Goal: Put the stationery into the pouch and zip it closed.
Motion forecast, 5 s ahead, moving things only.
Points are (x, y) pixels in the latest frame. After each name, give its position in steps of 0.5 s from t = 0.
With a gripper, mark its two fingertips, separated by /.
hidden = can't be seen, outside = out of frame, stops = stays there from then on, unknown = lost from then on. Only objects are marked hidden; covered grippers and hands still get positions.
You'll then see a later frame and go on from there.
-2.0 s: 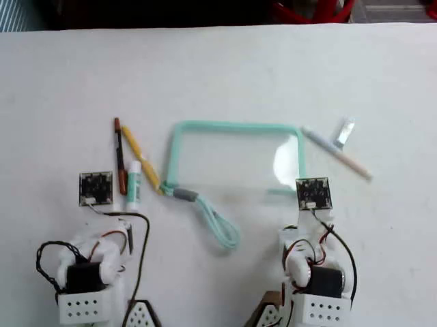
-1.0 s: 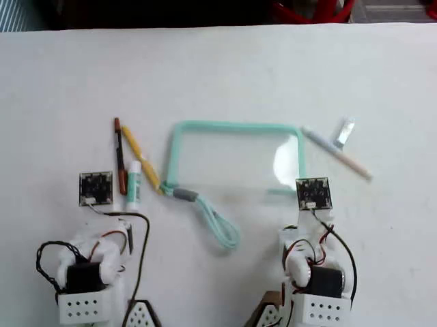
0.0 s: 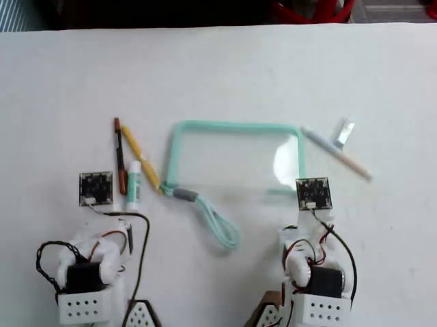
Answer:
left gripper: (111, 225)/(117, 226) (111, 225)/(117, 226) (111, 225)/(117, 226) (111, 225)/(117, 226) (111, 225)/(117, 226) (111, 225)/(117, 226) (111, 225)/(117, 226) (111, 225)/(117, 226) (111, 225)/(117, 226) (111, 225)/(117, 226) (85, 172)/(117, 172)
right gripper: (298, 225)/(303, 225) (298, 225)/(303, 225) (298, 225)/(303, 225) (298, 225)/(303, 225) (298, 225)/(303, 225) (298, 225)/(303, 225) (296, 219)/(301, 219) (274, 187)/(279, 186) (203, 163)/(208, 160) (201, 156)/(206, 153) (209, 176)/(214, 172)

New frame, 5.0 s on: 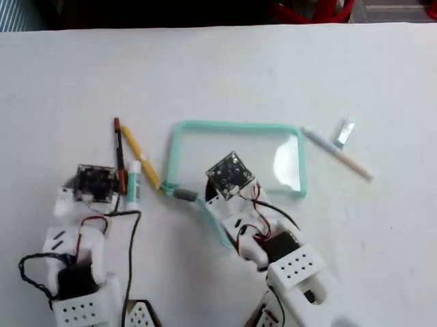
clear zip pouch with teal trim: (236, 159) (236, 159) (236, 159) (237, 157) (239, 154) (240, 153) (240, 152) (240, 152) (244, 148) (256, 136) (198, 123)
left gripper: (85, 172)/(117, 172) (82, 136)/(116, 132) (59, 142)/(90, 133) (62, 143)/(93, 134) (65, 143)/(96, 135) (68, 143)/(99, 136) (70, 143)/(102, 135) (72, 142)/(104, 135) (112, 145)/(144, 149) (148, 154)/(189, 171) (153, 152)/(195, 170)
right gripper: (209, 176)/(214, 172) (208, 185)/(236, 167) (183, 196)/(207, 176) (183, 195)/(202, 178) (183, 194)/(197, 181) (182, 192)/(193, 183) (183, 191)/(191, 184) (183, 189)/(188, 184) (180, 150)/(187, 144) (200, 102)/(208, 96) (214, 82)/(224, 78)

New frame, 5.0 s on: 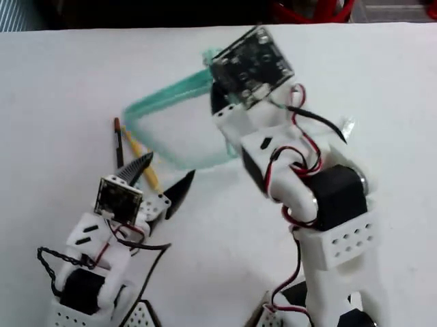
clear zip pouch with teal trim: (198, 123) (229, 133) (232, 135) (217, 139) (229, 138) (222, 112) (240, 121) (237, 128) (235, 132) (227, 133) (214, 141)
left gripper: (153, 152)/(195, 170) (141, 146)/(185, 161) (169, 153)/(208, 176) (171, 164)/(209, 188) (192, 174)/(229, 199) (193, 174)/(229, 199) (160, 144)/(203, 163) (171, 147)/(212, 168) (171, 147)/(212, 166) (174, 148)/(215, 167) (159, 144)/(205, 156)
right gripper: (214, 82)/(224, 78) (234, 92)/(242, 88) (234, 95)/(242, 91) (226, 95)/(236, 91) (240, 91)/(252, 87) (238, 89)/(249, 87) (247, 95)/(258, 94) (239, 100)/(251, 95) (238, 98)/(251, 93) (239, 94)/(254, 89) (232, 106)/(248, 99)

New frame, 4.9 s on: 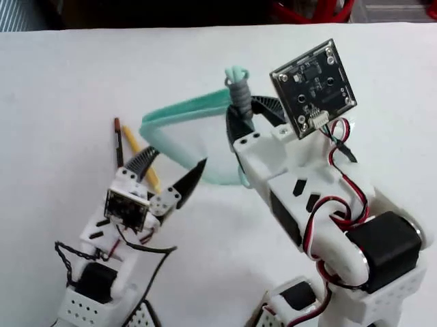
clear zip pouch with teal trim: (213, 140) (217, 142) (220, 174) (213, 144) (207, 148) (227, 155) (198, 143) (172, 144) (198, 145) (224, 188) (185, 180)
left gripper: (160, 146)/(207, 157) (154, 136)/(197, 151) (152, 132)/(196, 147) (153, 136)/(196, 150) (146, 137)/(189, 148) (130, 142)/(174, 151) (194, 155)/(229, 193) (178, 174)/(221, 209) (138, 199)/(183, 236) (116, 153)/(166, 183) (125, 99)/(169, 135)
right gripper: (231, 104)/(247, 97) (237, 115)/(256, 106) (211, 134)/(229, 119) (213, 101)/(225, 93) (219, 109)/(231, 101) (234, 108)/(244, 99) (189, 119)/(201, 110) (215, 131)/(226, 120) (219, 125)/(230, 114) (218, 131)/(229, 119) (198, 152)/(207, 139)

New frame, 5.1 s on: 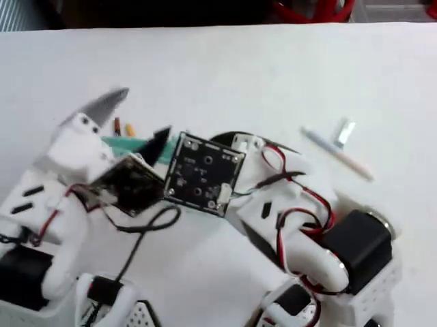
clear zip pouch with teal trim: (174, 175) (181, 174) (185, 173) (184, 173) (188, 172) (197, 166) (200, 168) (205, 155) (209, 145) (213, 135) (217, 131)
left gripper: (128, 89)/(171, 127) (117, 115)/(159, 159) (116, 141)/(152, 187) (139, 159)/(164, 197) (138, 163)/(174, 196) (153, 157)/(191, 184) (182, 166)/(213, 191) (184, 158)/(210, 170) (187, 156)/(206, 165) (191, 153)/(202, 159) (194, 149)/(203, 155)
right gripper: (193, 157)/(201, 144) (202, 143)/(211, 132) (208, 132)/(217, 122) (208, 130)/(217, 120) (214, 127)/(222, 117) (220, 126)/(229, 117) (220, 130)/(228, 122) (238, 121)/(247, 113) (251, 115)/(259, 108) (264, 109)/(272, 103) (258, 119)/(267, 113)

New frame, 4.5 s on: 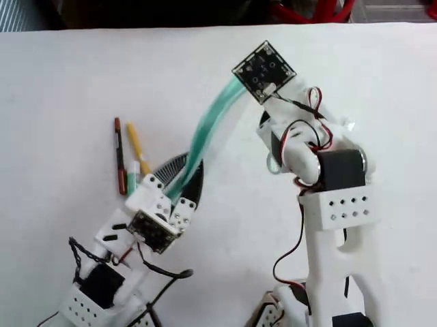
clear zip pouch with teal trim: (213, 135) (217, 131) (220, 127) (224, 126) (224, 126) (220, 121) stops
left gripper: (191, 153)/(202, 159) (194, 149)/(203, 155) (197, 145)/(204, 150) (199, 142)/(204, 147) (197, 141)/(203, 146) (196, 139)/(201, 144) (196, 139)/(201, 144) (196, 139)/(201, 144) (196, 139)/(201, 144) (197, 137)/(206, 144) (198, 134)/(213, 143)
right gripper: (264, 109)/(272, 103) (258, 119)/(267, 113) (251, 129)/(261, 122) (242, 151)/(257, 138) (254, 158)/(287, 135) (291, 131)/(334, 108) (252, 124)/(292, 114) (233, 126)/(265, 117) (236, 123)/(254, 118) (244, 121)/(256, 118) (256, 119)/(267, 117)

